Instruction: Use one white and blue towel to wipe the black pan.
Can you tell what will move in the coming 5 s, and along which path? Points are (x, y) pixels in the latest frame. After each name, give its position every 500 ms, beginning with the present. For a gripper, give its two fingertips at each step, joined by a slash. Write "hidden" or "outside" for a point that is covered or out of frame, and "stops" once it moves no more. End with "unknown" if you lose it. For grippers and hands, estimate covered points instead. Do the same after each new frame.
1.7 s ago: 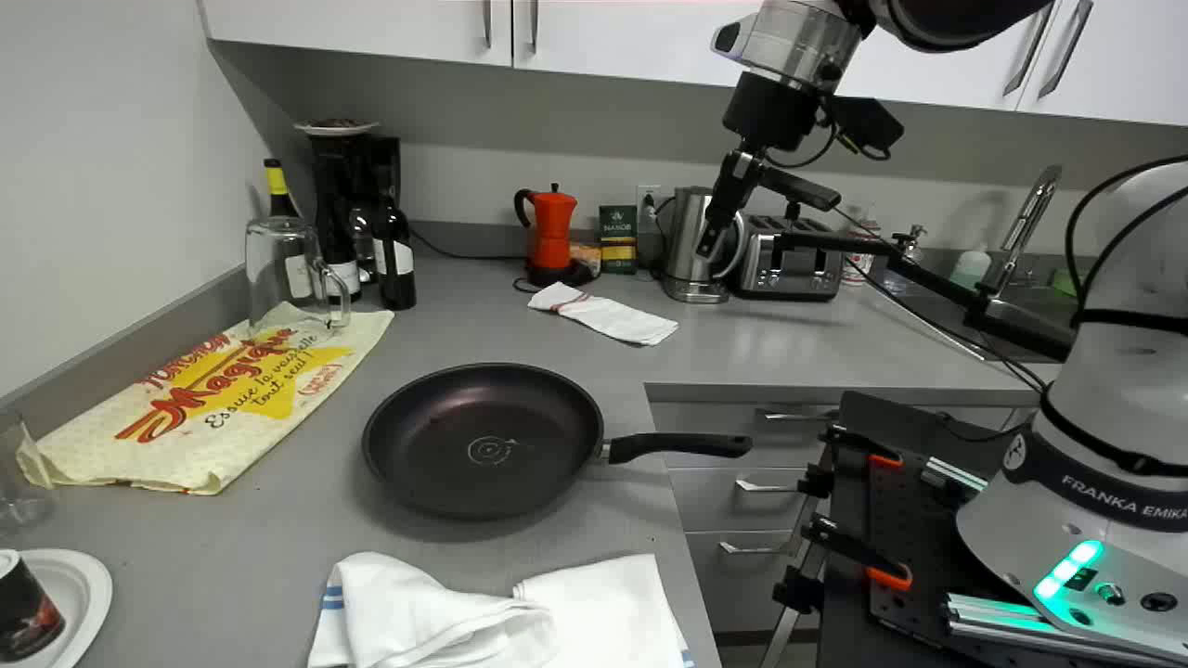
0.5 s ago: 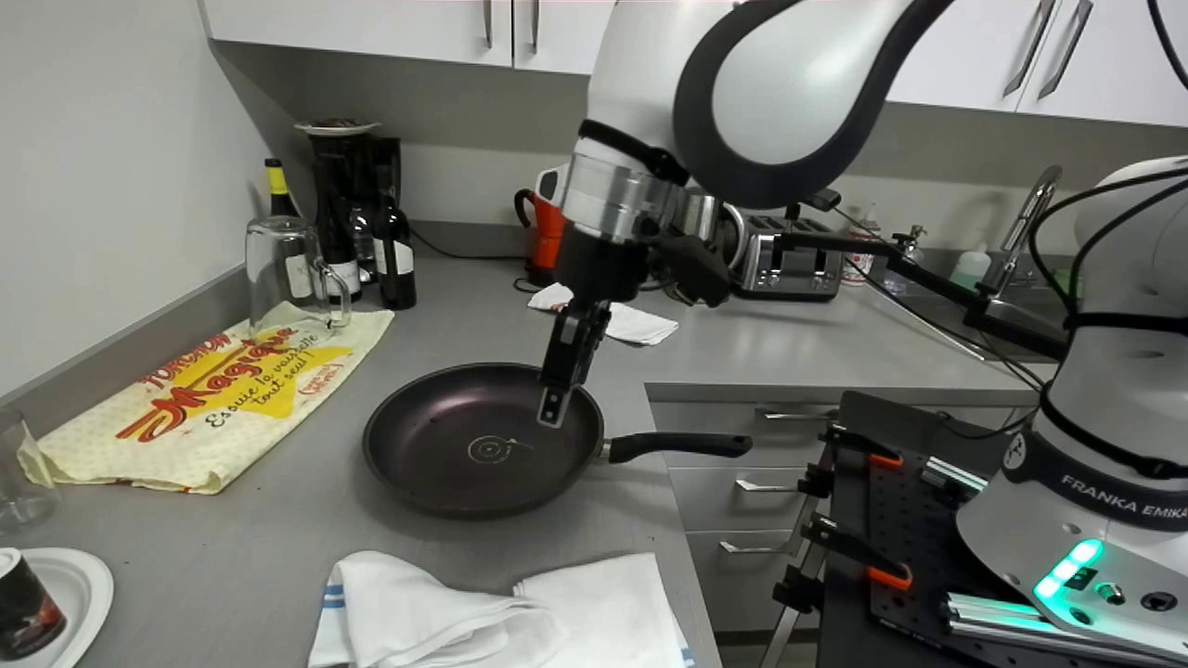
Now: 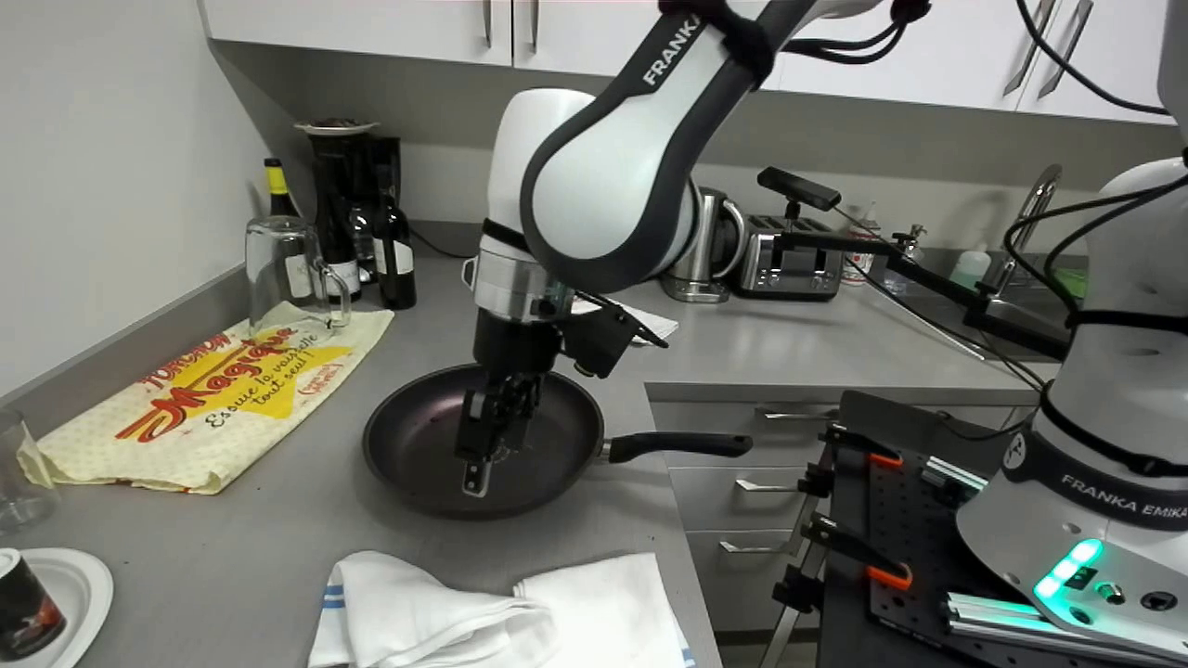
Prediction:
white towel with blue stripes: (431, 625) (431, 625) (431, 625) (430, 634) (428, 643) (427, 653) (426, 603) (470, 469) (543, 394) (556, 391) (532, 380)
gripper: (511, 450)/(476, 492) (470, 514)/(427, 566) (451, 553)/(407, 613) (439, 581)/(401, 646) (449, 610)/outside (442, 654)/outside (438, 608)/(431, 619) (456, 418)/(451, 423) (560, 373)/(559, 380) (561, 377)/(561, 385) (534, 361)/(533, 369)

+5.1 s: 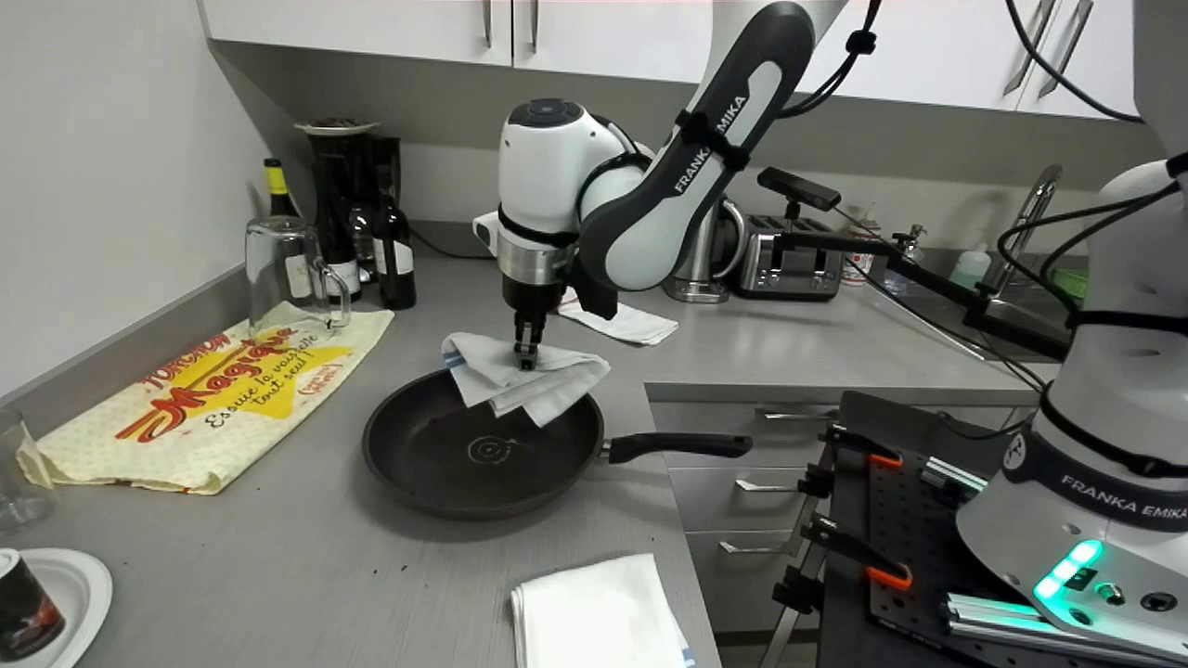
white towel with blue stripes: (525, 377) (518, 377) (520, 382) (520, 384) (520, 387) (495, 415) (471, 441) (464, 454) (453, 463) (416, 439) (483, 534)
gripper: (526, 359)/(525, 367) (519, 362)/(517, 370) (524, 375)/(523, 383) (525, 388)/(524, 396) (525, 390)/(523, 398) (502, 411)/(499, 418) (474, 442)/(469, 449) (469, 469)/(462, 475) (455, 466)/(446, 470) (404, 415)/(393, 415) (463, 496)/(453, 502)

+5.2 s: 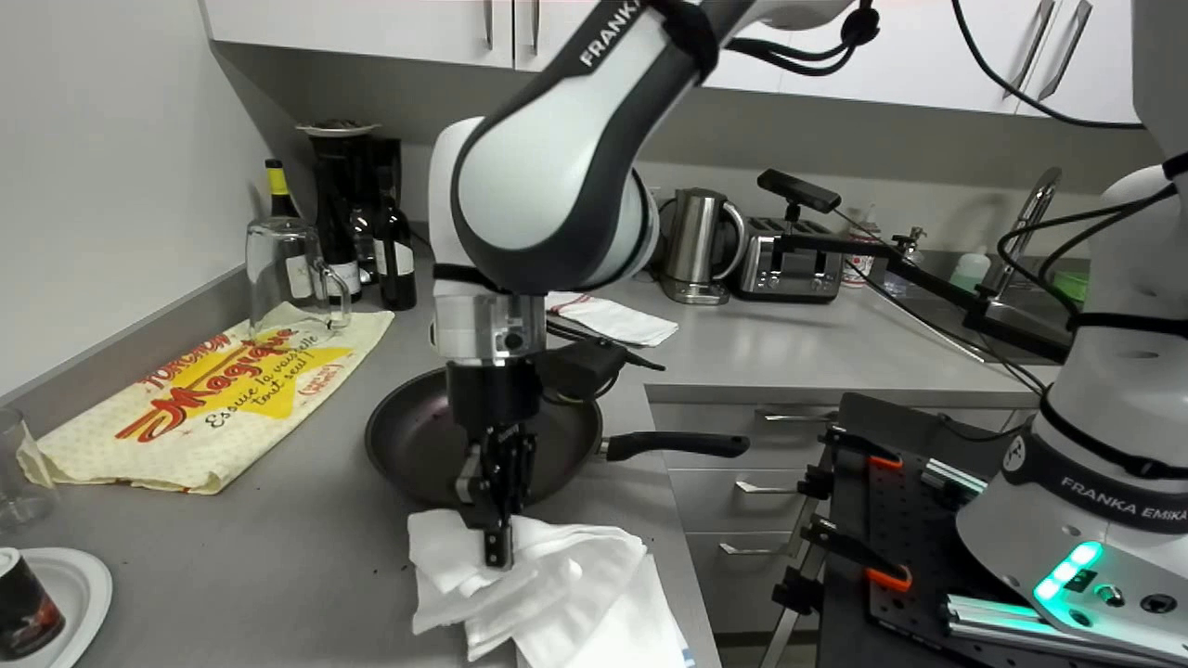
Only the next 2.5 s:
white towel with blue stripes: (520, 584) (502, 588) (485, 591) (473, 597) (473, 606) (473, 612)
gripper: (505, 550)/(498, 560) (517, 605)/(512, 620) (470, 571)/(465, 585) (466, 564)/(451, 607) (544, 570)/(527, 660) (658, 493)/(658, 562)

